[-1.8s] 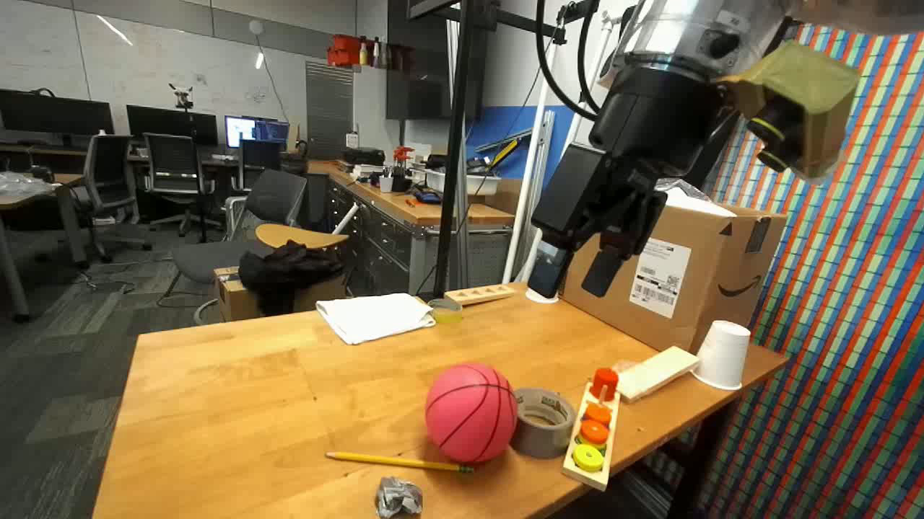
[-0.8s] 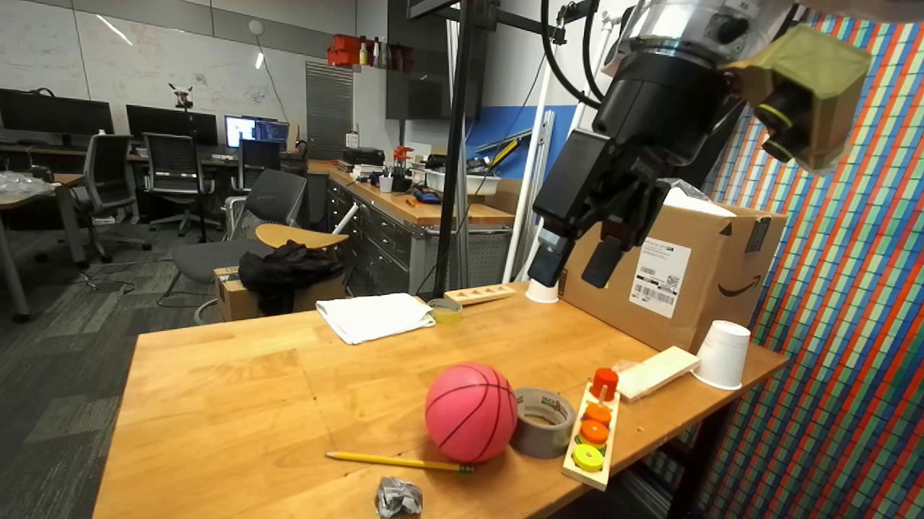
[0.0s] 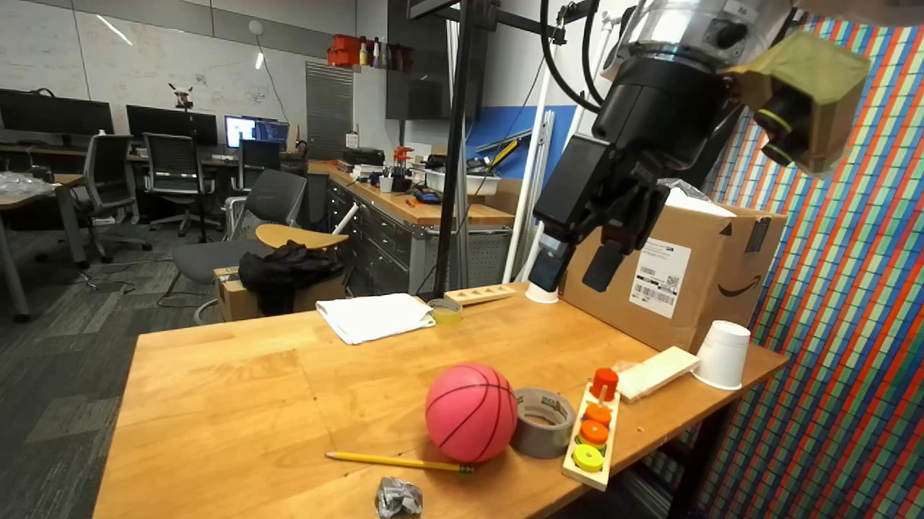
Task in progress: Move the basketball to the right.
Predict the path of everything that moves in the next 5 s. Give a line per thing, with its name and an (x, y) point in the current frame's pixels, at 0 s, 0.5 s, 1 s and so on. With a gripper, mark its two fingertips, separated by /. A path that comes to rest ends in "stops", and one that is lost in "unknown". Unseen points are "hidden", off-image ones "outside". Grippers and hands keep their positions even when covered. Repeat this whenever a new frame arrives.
pink basketball: (471, 414) (471, 414) (471, 414) (471, 414) (471, 414) (471, 412) (472, 406) (480, 379) (490, 348) (498, 323) (504, 307)
gripper: (592, 285)/(544, 287) (532, 325)/(477, 361) (435, 380)/(372, 452) (419, 438)/(373, 513) (432, 504)/outside outside (454, 497)/outside (484, 383)/(477, 434) (535, 291)/(530, 338) (481, 341)/(469, 402) (440, 364)/(422, 436)

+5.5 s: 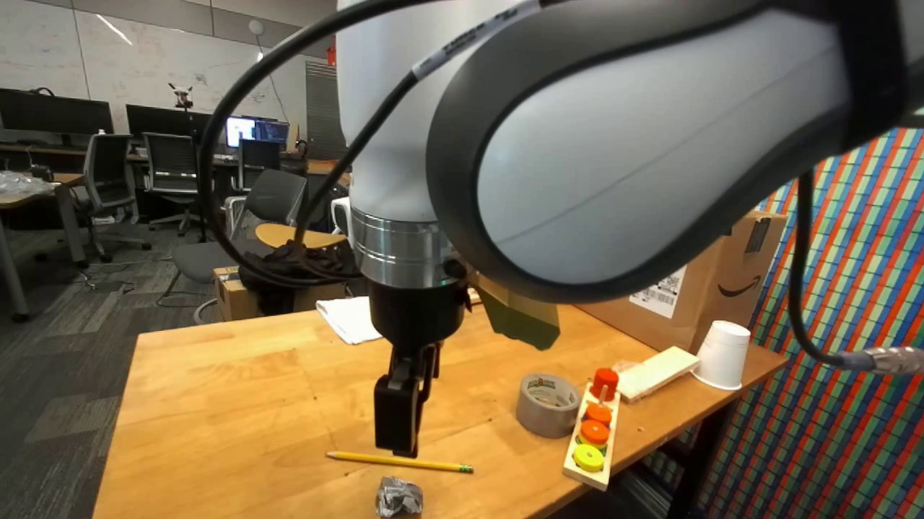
pink basketball: hidden hidden (573, 301) (620, 323) (628, 325) (608, 316) (580, 305) (569, 301) (590, 311) (607, 320) (604, 319)
gripper: (427, 374)/(407, 447) (419, 383)/(399, 457) (407, 362)/(385, 428) (441, 323)/(424, 366) (494, 325)/(480, 357) (526, 320)/(510, 346) (546, 298)/(530, 319) (547, 300)/(530, 320) (560, 317)/(542, 335) (577, 318)/(558, 336) (596, 316)/(578, 333)

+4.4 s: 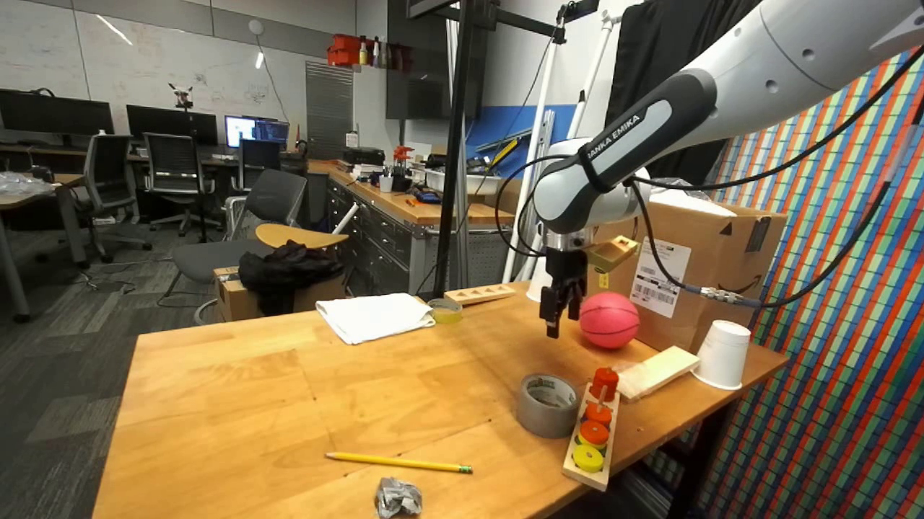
pink basketball: (608, 320) (605, 319) (605, 316) (600, 312) (583, 306) (574, 302) (575, 302) (577, 303) stops
gripper: (573, 319)/(555, 337) (594, 316)/(575, 333) (605, 309)/(587, 328) (620, 297)/(604, 320) (619, 293)/(602, 317) (542, 286)/(525, 308) (513, 313)/(498, 337) (531, 340)/(516, 363) (557, 332)/(543, 351) (565, 319)/(555, 333) (569, 310)/(559, 323)

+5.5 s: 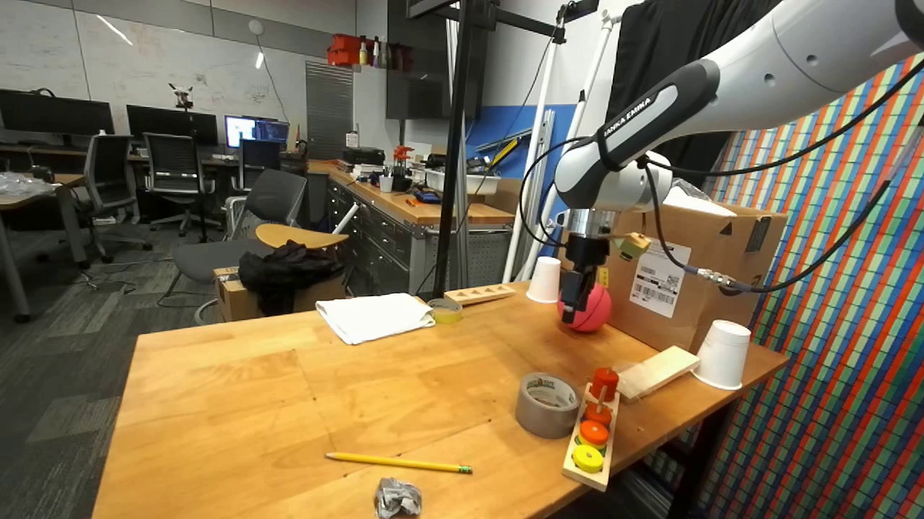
gripper: (581, 311)/(570, 323) (590, 313)/(579, 324) (591, 298)/(574, 314) (596, 297)/(575, 315) (589, 296)/(568, 315) (583, 289)/(563, 312) (578, 299)/(559, 323) (584, 307)/(566, 333) (568, 307)/(554, 335) (548, 305)/(537, 334) (569, 305)/(557, 333)

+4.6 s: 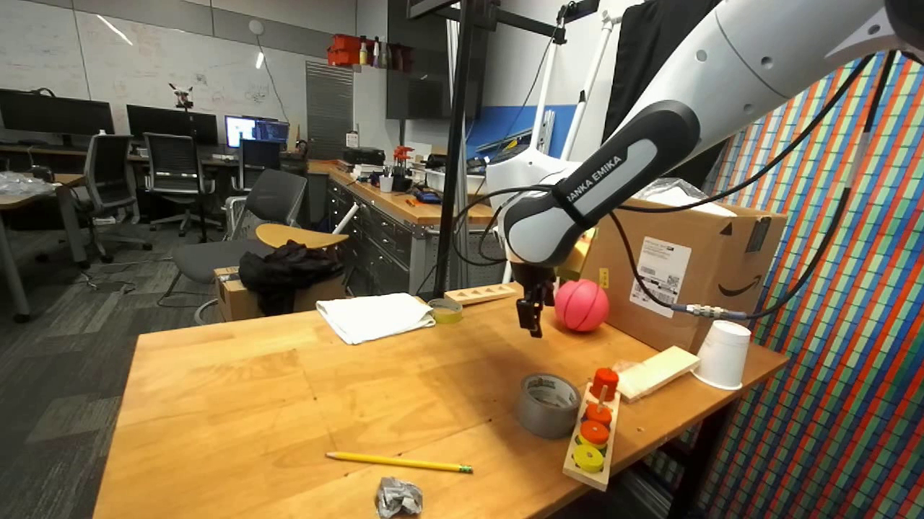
gripper: (550, 305)/(538, 335) (573, 305)/(562, 332) (588, 305)/(575, 330) (591, 297)/(577, 321) (565, 294)/(558, 319) (546, 301)/(554, 326) (574, 269)/(593, 293) (570, 262)/(590, 287) (546, 286)/(570, 309) (557, 287)/(583, 307) (583, 271)/(606, 290)

